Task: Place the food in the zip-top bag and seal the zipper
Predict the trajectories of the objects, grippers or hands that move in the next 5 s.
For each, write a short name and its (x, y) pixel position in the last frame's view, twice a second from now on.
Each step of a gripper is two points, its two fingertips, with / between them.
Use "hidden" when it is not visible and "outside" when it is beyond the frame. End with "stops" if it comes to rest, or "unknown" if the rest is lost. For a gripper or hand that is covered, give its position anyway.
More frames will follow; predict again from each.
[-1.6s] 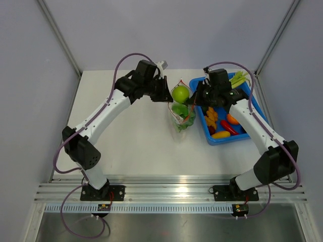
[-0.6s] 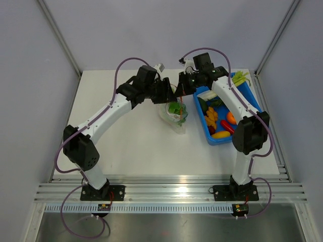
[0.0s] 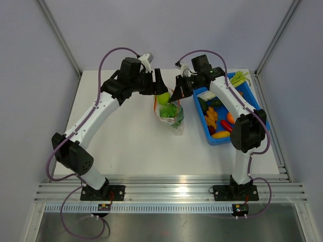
robot's left gripper: (155, 89)/(167, 89) (142, 90)/(154, 93) (142, 94)/(145, 99) (144, 94)/(147, 104) (149, 86)/(150, 96) (152, 90)/(152, 98) (154, 95)/(153, 103) (155, 96)/(155, 102) (155, 101)/(155, 101) (156, 95)/(156, 95) (155, 101)/(155, 101)
robot's right gripper: (171, 100)/(171, 100) (170, 104)/(170, 104) (172, 105)/(172, 105) (172, 105)/(172, 105) (172, 105)/(172, 105) (172, 105)/(172, 105) (171, 105)/(171, 105) (171, 105)/(171, 105) (171, 105)/(171, 105) (174, 99)/(180, 98) (169, 97)/(174, 91)

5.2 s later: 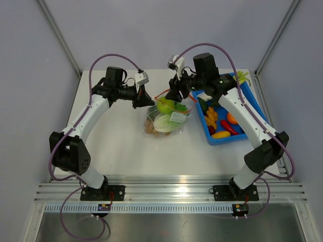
clear zip-top bag of food with orange zipper: (168, 114) (168, 115) (168, 115) (168, 115) (168, 115) (166, 117) (165, 120) (172, 118) (173, 123) stops
robot's left gripper: (155, 103)/(155, 103) (154, 104)/(154, 104) (154, 105)/(154, 105) (154, 105)/(154, 105) (154, 105)/(154, 105) (149, 105)/(149, 105) (145, 100)/(145, 100) (135, 90)/(135, 90) (143, 87)/(148, 98) (154, 90)/(157, 105) (165, 97)/(166, 109)
robot's right gripper: (165, 97)/(169, 90) (156, 102)/(158, 92) (154, 104)/(154, 96) (152, 105)/(152, 100) (151, 101)/(151, 101) (155, 104)/(155, 104) (163, 105)/(163, 105) (173, 107)/(173, 107) stops

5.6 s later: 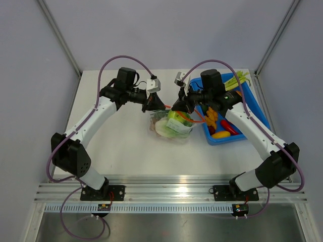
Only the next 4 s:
clear zip-top bag of food with orange zipper: (174, 124) (174, 124) (177, 123) (172, 121) (169, 120) (162, 101) (157, 83) (157, 97) (154, 109)
robot's left gripper: (166, 108)/(166, 108) (163, 105)/(163, 105) (161, 104)/(161, 104) (155, 101)/(155, 101) (150, 99)/(150, 99) (149, 91)/(149, 91) (139, 57)/(146, 62) (119, 54)/(134, 58) (116, 84)/(133, 84)
robot's right gripper: (172, 107)/(172, 107) (173, 107)/(173, 107) (176, 108)/(176, 108) (182, 112)/(182, 112) (187, 113)/(187, 113) (188, 105)/(188, 105) (174, 78)/(174, 78) (167, 100)/(179, 89) (189, 86)/(207, 84)

